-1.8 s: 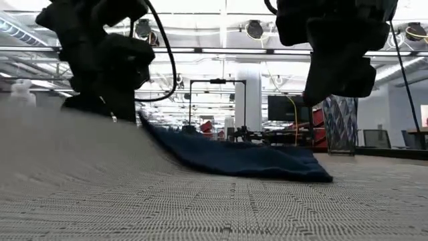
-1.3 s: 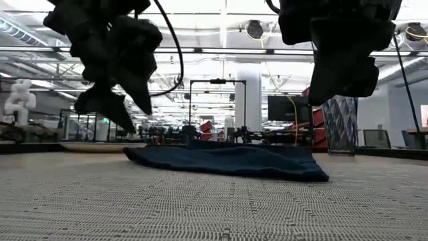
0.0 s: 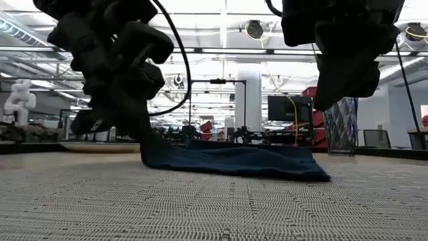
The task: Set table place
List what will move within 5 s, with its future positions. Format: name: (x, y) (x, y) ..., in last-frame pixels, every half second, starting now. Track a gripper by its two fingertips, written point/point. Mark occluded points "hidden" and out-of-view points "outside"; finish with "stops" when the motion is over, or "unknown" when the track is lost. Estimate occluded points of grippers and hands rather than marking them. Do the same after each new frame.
dark blue cloth napkin: (236, 161) (239, 153) (232, 142) (231, 139) (222, 147) (167, 167) (162, 169) (167, 181) stops
left gripper: (158, 146)/(162, 145) (152, 99)/(156, 97) (142, 45)/(146, 43) (122, 29)/(127, 27) (96, 57)/(102, 55) (23, 75)/(32, 72) (3, 77)/(13, 74) (0, 90)/(11, 96) (24, 54)/(47, 42) (160, 68)/(173, 57) (155, 116)/(162, 108)
right gripper: (315, 109)/(320, 111) (316, 73)/(321, 75) (314, 49)/(319, 51) (314, 49)/(320, 51) (315, 50)/(320, 53) (316, 52)/(321, 54) (316, 52)/(322, 54) (323, 58)/(328, 60) (350, 76)/(356, 79) (293, 53)/(299, 58) (281, 77)/(288, 81)

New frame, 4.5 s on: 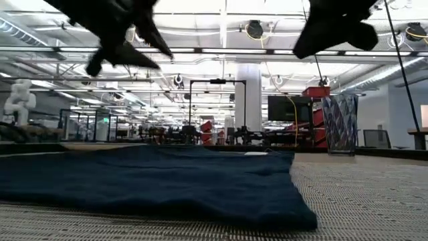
left gripper: (160, 68)/(173, 57) (155, 116)/(162, 108) (142, 130)/(148, 121) (178, 122)/(184, 114) (179, 135)/(188, 129) (182, 143)/(191, 139) (182, 143)/(189, 141) (179, 145)/(187, 144) (177, 145)/(184, 144) (172, 151)/(182, 150) (173, 151)/(181, 150)
right gripper: (293, 53)/(299, 58) (281, 77)/(288, 81) (280, 86)/(287, 90) (278, 85)/(285, 90) stops

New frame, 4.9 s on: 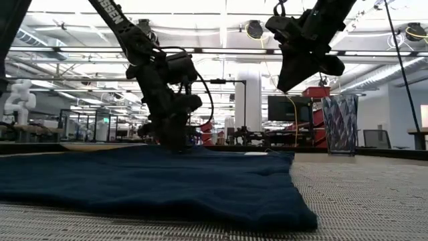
dark blue cloth napkin: (167, 181) (152, 169) stops
left gripper: (174, 152)/(183, 151) (167, 146)/(171, 146) (166, 145)/(170, 145) (160, 140)/(164, 140) (147, 128)/(152, 127) (143, 124)/(148, 123) (147, 123)/(152, 119) (145, 126)/(151, 122) (157, 123)/(163, 120) (171, 121)/(176, 118) (150, 136)/(156, 134)
right gripper: (278, 88)/(284, 92) (278, 88)/(285, 93) (278, 88)/(285, 93) (279, 89)/(286, 93) (282, 91)/(289, 94) (283, 92)/(290, 95) (303, 121)/(310, 125) (293, 118)/(300, 123) (283, 114)/(289, 118) (278, 115)/(285, 119) (276, 115)/(283, 119)

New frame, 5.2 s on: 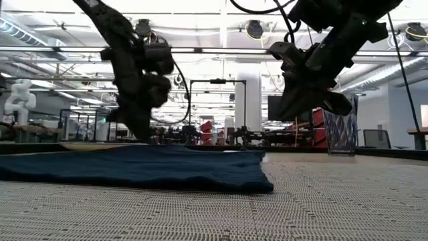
dark blue cloth napkin: (151, 167) (151, 167) (151, 167) (151, 167) (151, 167) (150, 166) (150, 166) (151, 160) (153, 155) stops
left gripper: (142, 142)/(148, 141) (143, 138)/(149, 135) (143, 135)/(149, 131) (139, 136)/(147, 131) (140, 138)/(148, 134) (142, 140)/(148, 138) (144, 143)/(148, 142) (151, 126)/(155, 125) (158, 109)/(161, 108) (152, 114)/(155, 112) (152, 114)/(155, 112)
right gripper: (276, 116)/(282, 120) (277, 117)/(283, 121) (278, 118)/(284, 122) (278, 118)/(284, 122) (278, 116)/(284, 121) (278, 115)/(285, 119) (278, 113)/(285, 117) (271, 104)/(277, 110) (263, 96)/(269, 102) (266, 94)/(270, 100) (235, 110)/(241, 121)

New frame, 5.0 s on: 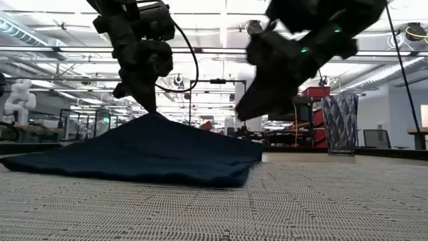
dark blue cloth napkin: (150, 156) (150, 157) (162, 158) (180, 153) (188, 148) (189, 147) (192, 145) (199, 140) (204, 137) stops
left gripper: (152, 114)/(155, 112) (152, 114)/(156, 112) (151, 113)/(156, 112) (150, 93)/(165, 95) (176, 78)/(181, 76) (175, 91)/(183, 89) (163, 94)/(170, 92) (166, 91)/(173, 89) (170, 96)/(181, 93) (176, 107)/(187, 100) (173, 112)/(184, 105)
right gripper: (235, 110)/(241, 121) (210, 140)/(224, 146) (217, 150)/(226, 154) (223, 135)/(228, 137) (223, 123)/(228, 125) (222, 119)/(228, 121) (224, 113)/(229, 115) (224, 101)/(229, 103) (224, 90)/(229, 92) stops

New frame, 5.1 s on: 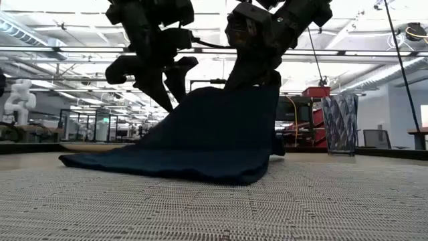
dark blue cloth napkin: (204, 137) (204, 137) (202, 137) (205, 136) (205, 136) (215, 132) (225, 127) (225, 103) (228, 48) (306, 80) (300, 90)
left gripper: (172, 113)/(183, 106) (174, 110)/(179, 108) (167, 104)/(171, 102) (165, 103)/(169, 102) (165, 103)/(169, 102) (163, 89)/(167, 88) (162, 76)/(165, 74) (162, 71)/(165, 69) (163, 74)/(167, 73) (181, 72)/(185, 69) (241, 54)/(246, 48)
right gripper: (223, 90)/(229, 92) (223, 90)/(229, 92) (222, 92)/(227, 94) (223, 94)/(233, 96) (223, 118)/(241, 120) (226, 105)/(239, 106) (228, 91)/(237, 93) (225, 71)/(231, 73) outside outside outside

